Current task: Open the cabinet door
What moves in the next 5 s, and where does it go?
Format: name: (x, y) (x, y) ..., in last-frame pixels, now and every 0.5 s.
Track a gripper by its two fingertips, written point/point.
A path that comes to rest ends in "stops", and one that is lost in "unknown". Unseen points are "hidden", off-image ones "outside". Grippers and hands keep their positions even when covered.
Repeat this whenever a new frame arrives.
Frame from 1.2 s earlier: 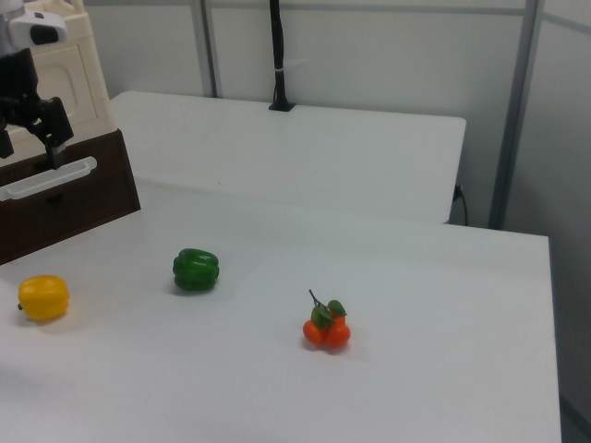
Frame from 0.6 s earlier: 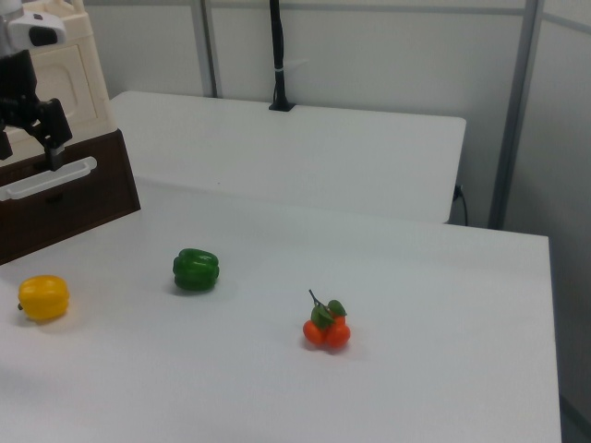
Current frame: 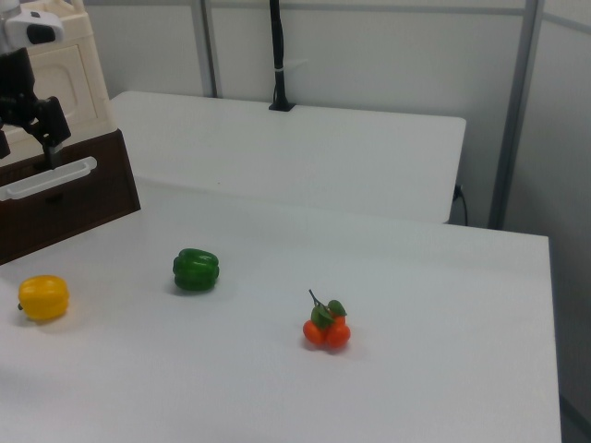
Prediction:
cream cabinet door: (35, 96) (35, 96) (35, 96) (35, 96) (35, 96) (35, 96) (36, 99) (38, 102) (40, 104) (54, 108) (69, 108)
gripper: (56, 167)/(7, 158) (51, 154)/outside (9, 134)/outside outside outside outside outside outside outside (27, 141)/(22, 142) (99, 141)/(88, 142)

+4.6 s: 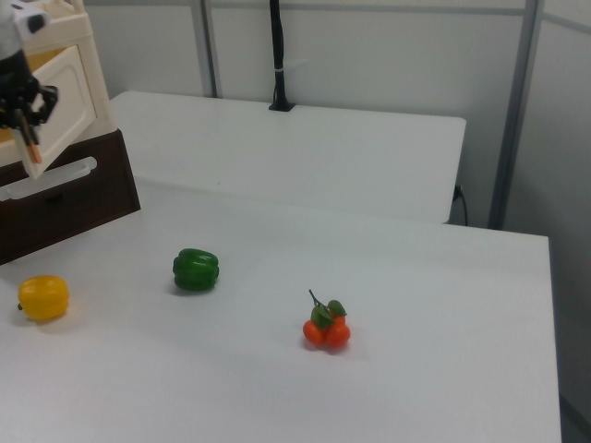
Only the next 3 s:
cream cabinet door: (55, 109) (70, 108) (85, 107) (94, 106) (103, 104) (114, 100) (125, 97)
gripper: (35, 142)/(30, 143) (102, 142)/(90, 143) (117, 132)/(66, 136) (137, 119)/(87, 121) (162, 116)/(113, 117) (191, 114)/(143, 115) (156, 156)/(101, 152)

